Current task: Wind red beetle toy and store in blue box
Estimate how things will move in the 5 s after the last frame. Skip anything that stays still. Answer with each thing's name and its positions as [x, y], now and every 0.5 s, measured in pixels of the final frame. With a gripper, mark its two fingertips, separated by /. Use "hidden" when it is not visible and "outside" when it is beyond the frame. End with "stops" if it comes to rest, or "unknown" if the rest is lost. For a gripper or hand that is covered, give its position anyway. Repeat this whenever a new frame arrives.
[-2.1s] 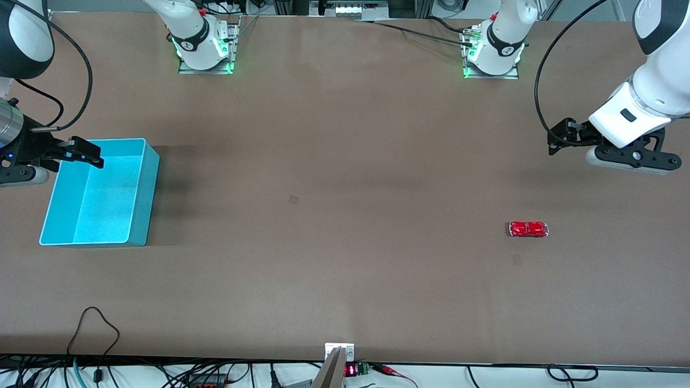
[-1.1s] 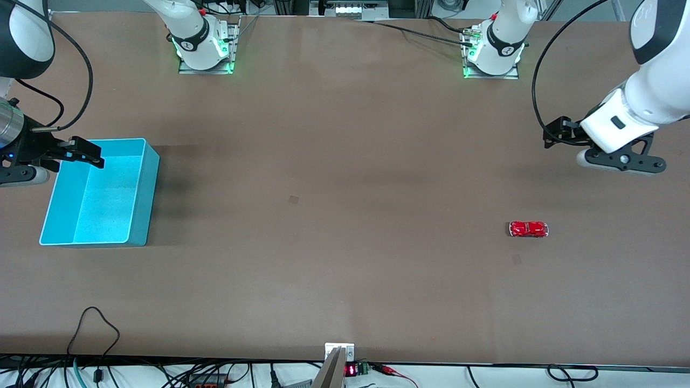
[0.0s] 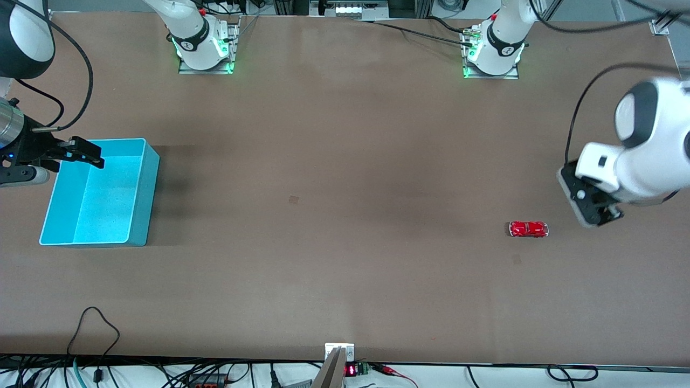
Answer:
red beetle toy car: [528, 228] [528, 228] [528, 228] [528, 228] [527, 228] [530, 228] [544, 228] [558, 228] [567, 227] [505, 229] [429, 230]
robot's left gripper: [565, 180]/[582, 213] [549, 210]/[557, 241] [537, 213]/[543, 241] [531, 222]/[534, 236] [530, 223]/[533, 235] [531, 223]/[533, 235] [540, 223]/[542, 235] [564, 222]/[567, 234] [575, 221]/[578, 234] [567, 217]/[574, 244] [567, 214]/[573, 243]
robot's right gripper: [60, 168]/[100, 165] [60, 168]/[100, 165] [60, 168]/[100, 165] [60, 168]/[100, 165] [57, 168]/[97, 165] [56, 168]/[97, 165] [56, 168]/[97, 165] [56, 168]/[97, 165] [59, 169]/[99, 166] [68, 175]/[106, 172] [73, 178]/[111, 175]

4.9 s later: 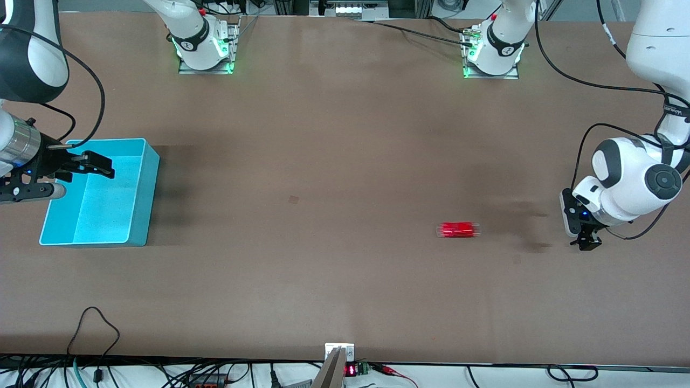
red beetle toy car: [458, 230] [335, 230] [228, 230] [174, 230] [168, 230] stops
robot's left gripper: [567, 215]/[573, 243] [566, 211]/[571, 242] [563, 200]/[568, 232] [566, 176]/[580, 210] [559, 156]/[590, 184] [535, 144]/[576, 154] [553, 144]/[596, 146] [535, 134]/[578, 139] [534, 124]/[578, 130] stops
robot's right gripper: [72, 178]/[111, 174] [76, 178]/[113, 174] [90, 168]/[125, 165] [99, 171]/[133, 167] [108, 190]/[140, 179] [121, 217]/[147, 194] [139, 236]/[156, 209] [156, 240]/[170, 214] [158, 241]/[171, 215] [163, 237]/[172, 221] [163, 239]/[171, 227]

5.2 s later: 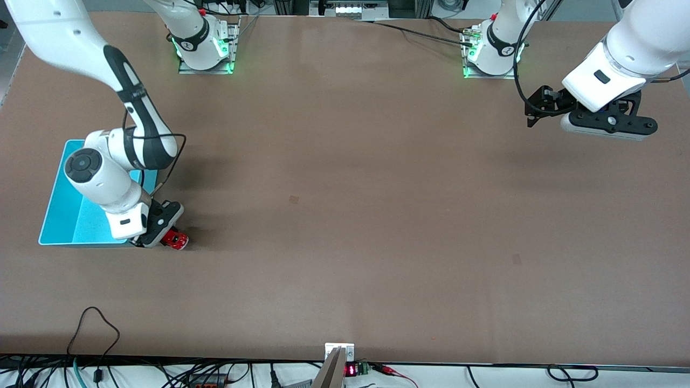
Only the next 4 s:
red beetle toy car: [171, 237] [134, 215] [93, 184] [89, 174] [106, 177] [113, 178] stops
robot's right gripper: [163, 242]/[173, 230] [126, 215]/[141, 209] [76, 179]/[92, 179] [80, 175]/[94, 177] [97, 177]/[111, 179] [98, 178]/[118, 179] [78, 188]/[109, 190] [33, 181]/[72, 182] [4, 146]/[49, 146]

